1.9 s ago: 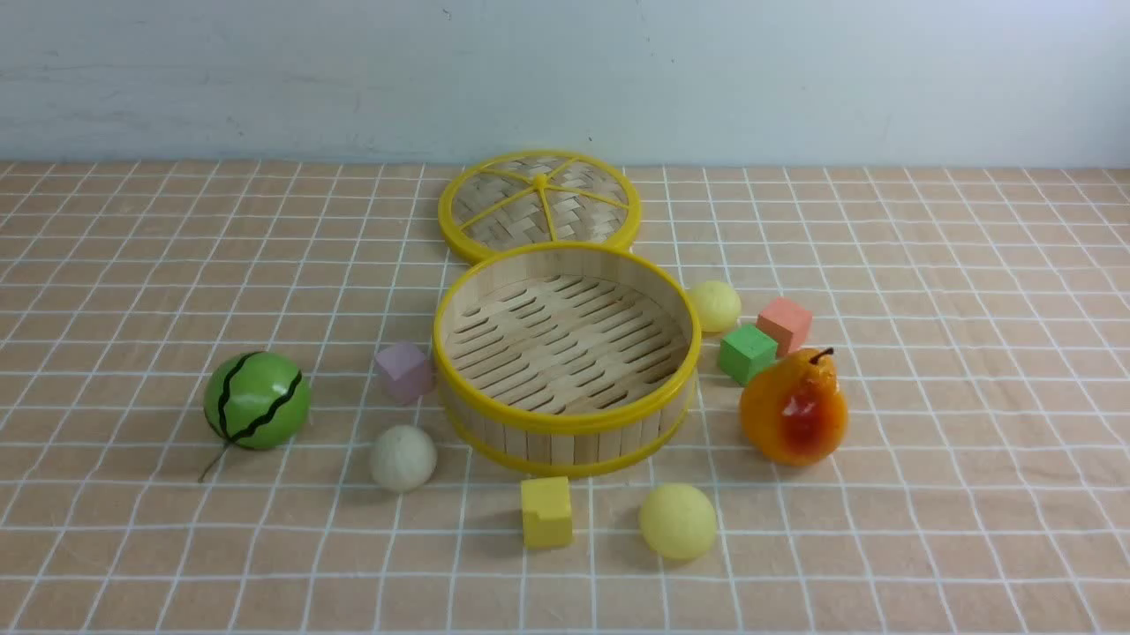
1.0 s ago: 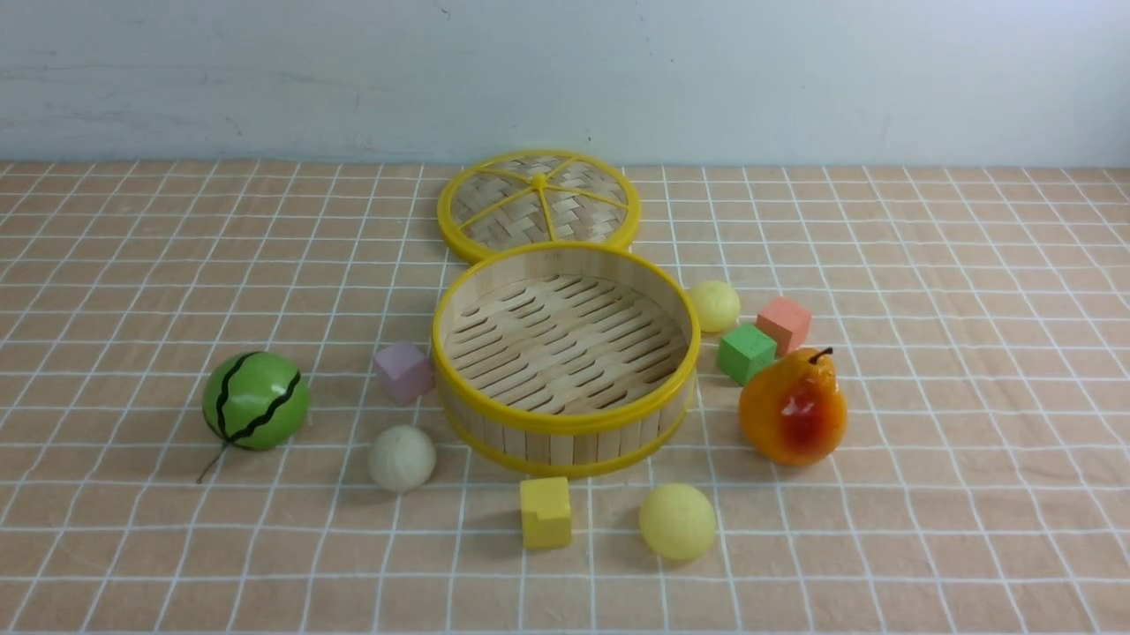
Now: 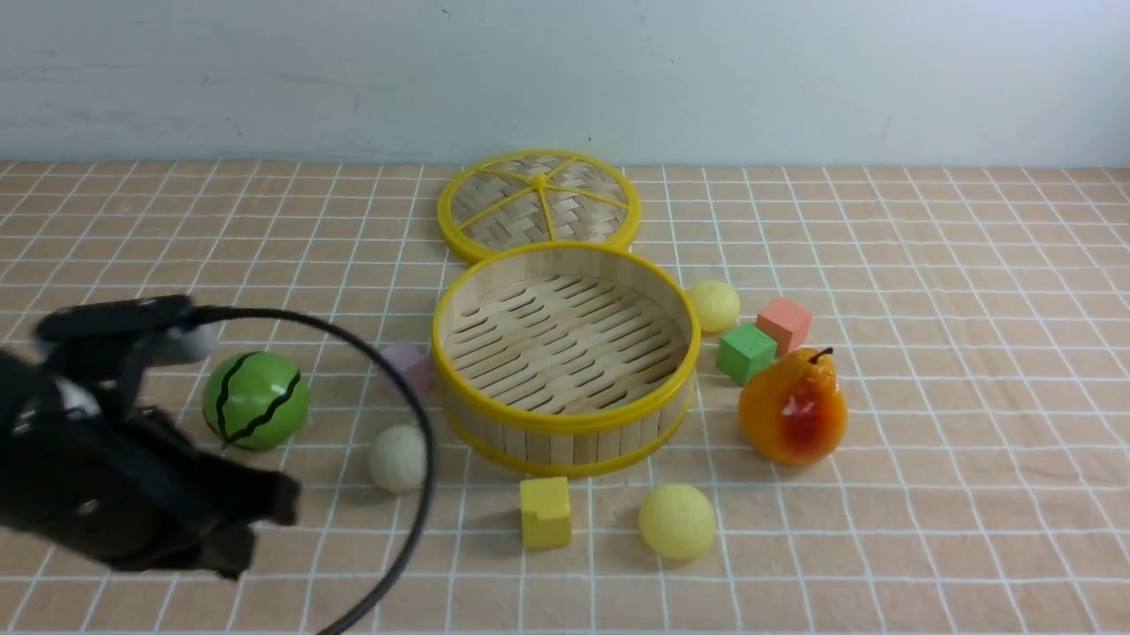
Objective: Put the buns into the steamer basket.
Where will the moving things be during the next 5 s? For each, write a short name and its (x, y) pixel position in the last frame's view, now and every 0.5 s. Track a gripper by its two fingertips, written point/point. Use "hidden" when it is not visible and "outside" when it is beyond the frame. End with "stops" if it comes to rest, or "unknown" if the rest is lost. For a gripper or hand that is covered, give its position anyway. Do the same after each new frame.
white bun: (403, 457) (403, 457) (403, 458) (426, 439) (485, 386) (522, 357) stops
robot's left gripper: (233, 549)/(233, 549) (384, 438)/(392, 439) (390, 427)/(426, 437) (405, 450)/(408, 451) (477, 297)/(477, 298) (514, 342)/(537, 349) (477, 220)/(478, 220) (267, 348)/(267, 348) (206, 590)/(206, 590) outside outside
robot's right gripper: outside outside outside outside outside outside outside outside outside (947, 509)/(950, 508) (700, 501)/(737, 481)

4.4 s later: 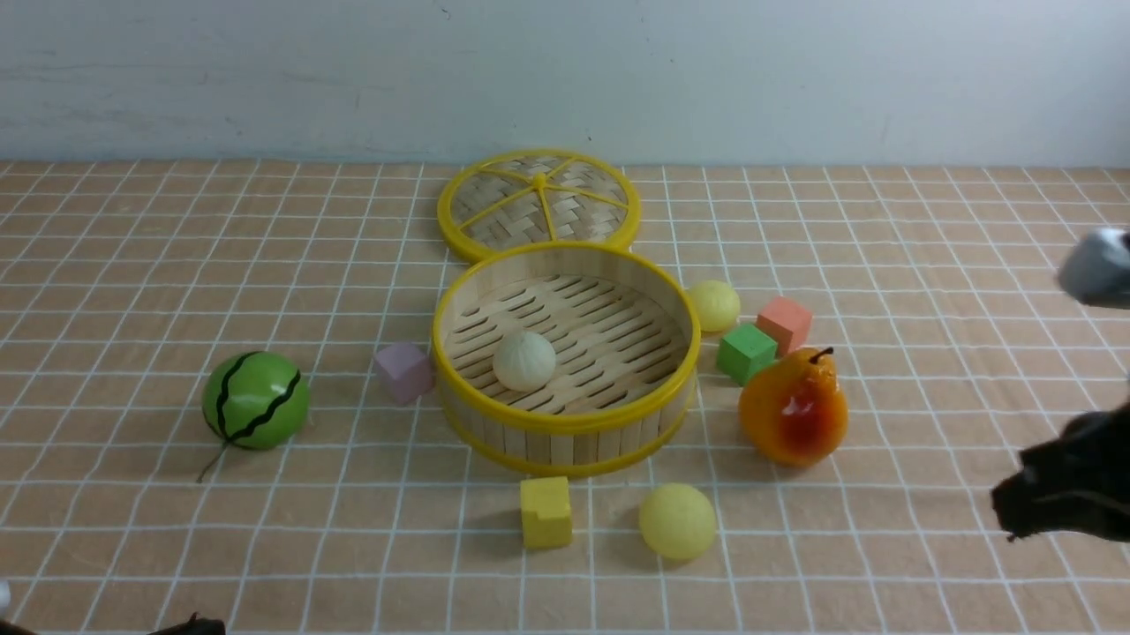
yellow bun: (676, 520) (677, 521) (677, 522) (673, 504) (648, 414) (629, 376) (616, 373) (606, 370) stops
yellow bun: (712, 305) (712, 305) (712, 305) (712, 305) hidden hidden hidden (712, 305) (712, 305) (714, 291) (707, 227)
robot's right gripper: (1010, 510)/(1013, 510) (723, 503)/(751, 488) (659, 519)/(699, 499) (658, 517)/(696, 499) (674, 475)/(677, 474) (602, 339)/(606, 337) (588, 332)/(640, 316) (737, 264)/(785, 251) (693, 279)/(735, 272) (701, 292)/(725, 288) (732, 229)/(734, 229)

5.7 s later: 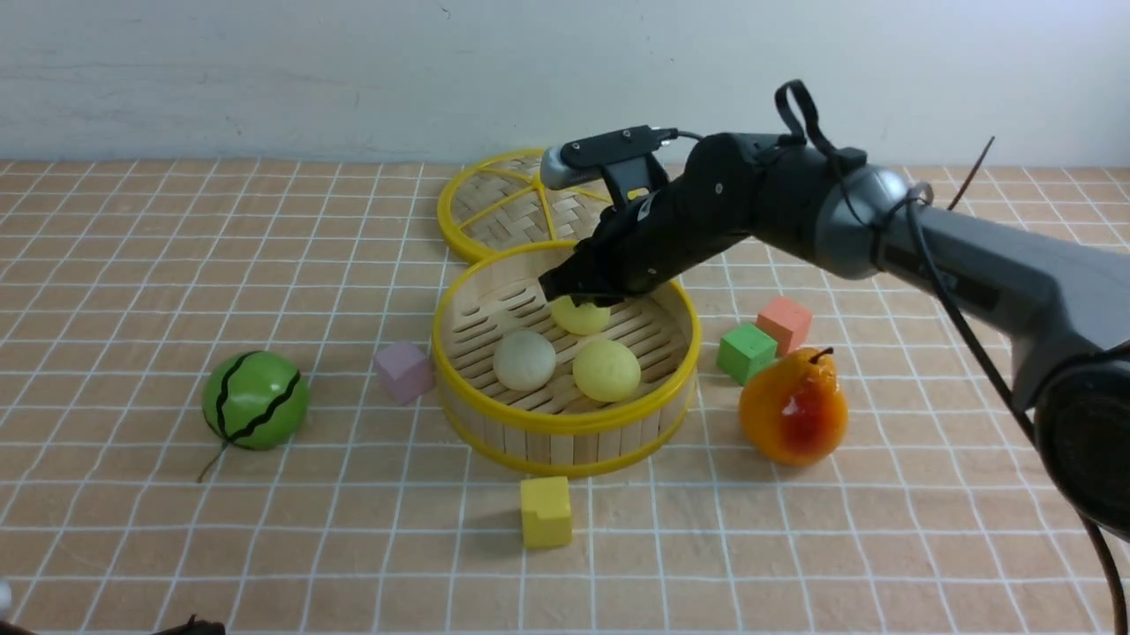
robot's left gripper: outside outside outside outside outside outside outside outside (48, 563)/(48, 563) outside outside
robot's right gripper: (575, 287)/(587, 282) (638, 229)/(685, 215) (902, 361)/(902, 361) (1038, 470)/(1039, 470) outside outside outside stops

